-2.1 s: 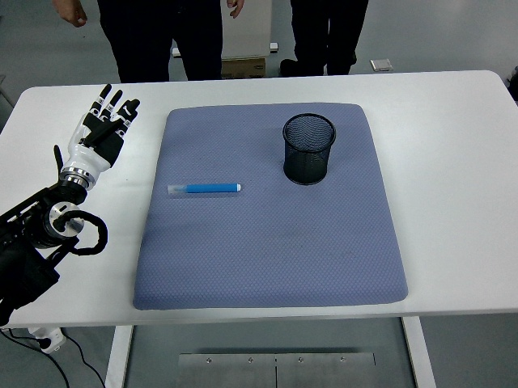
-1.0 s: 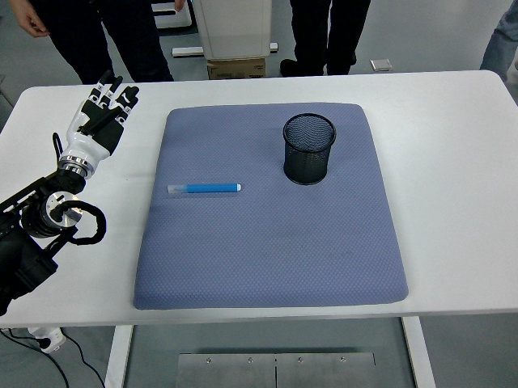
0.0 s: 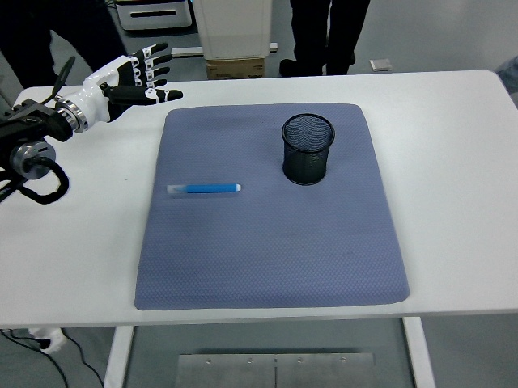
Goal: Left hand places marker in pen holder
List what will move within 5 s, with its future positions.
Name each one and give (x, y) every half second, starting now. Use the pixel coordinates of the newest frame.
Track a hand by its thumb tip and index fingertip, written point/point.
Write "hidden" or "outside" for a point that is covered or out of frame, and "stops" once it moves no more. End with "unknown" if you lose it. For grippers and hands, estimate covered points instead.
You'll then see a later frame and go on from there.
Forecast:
black and white robot hand: (182, 95)/(167, 45) (183, 168)/(202, 109) (201, 201)/(237, 146) (200, 207)/(243, 157) (191, 210)/(236, 162) (189, 210)/(230, 176) (199, 202)/(223, 188) (203, 198)/(221, 191) stops

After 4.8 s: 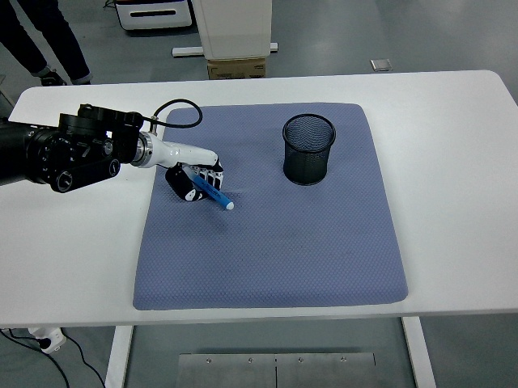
blue marker: (208, 188) (208, 195) (212, 193) (212, 187) (216, 166) (232, 134) (265, 119) (305, 114) (337, 114) (346, 111) (344, 105)
black and white robot hand: (206, 196)/(219, 192) (206, 199)/(225, 192) (208, 198)/(223, 195) (208, 193)/(222, 190) (213, 172)/(228, 170) (230, 141)/(245, 136) (261, 125)/(277, 118) (300, 120)/(316, 112) (332, 120)/(348, 110) (340, 119)/(355, 105) (339, 115)/(352, 99)

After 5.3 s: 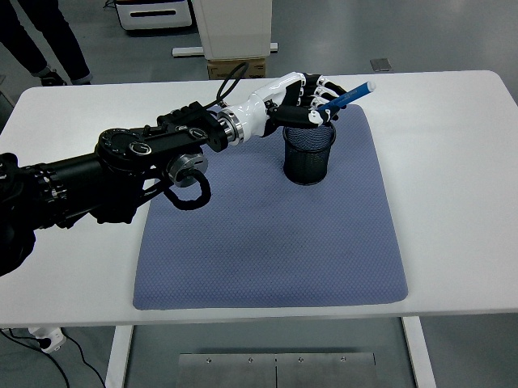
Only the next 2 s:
blue marker: (342, 100) (316, 141) (305, 139) (310, 140) (312, 143)
black and white robot hand: (336, 112)/(347, 95) (341, 116)/(340, 64) (299, 79)/(286, 24) (212, 81)/(187, 31) (153, 70)/(115, 26)

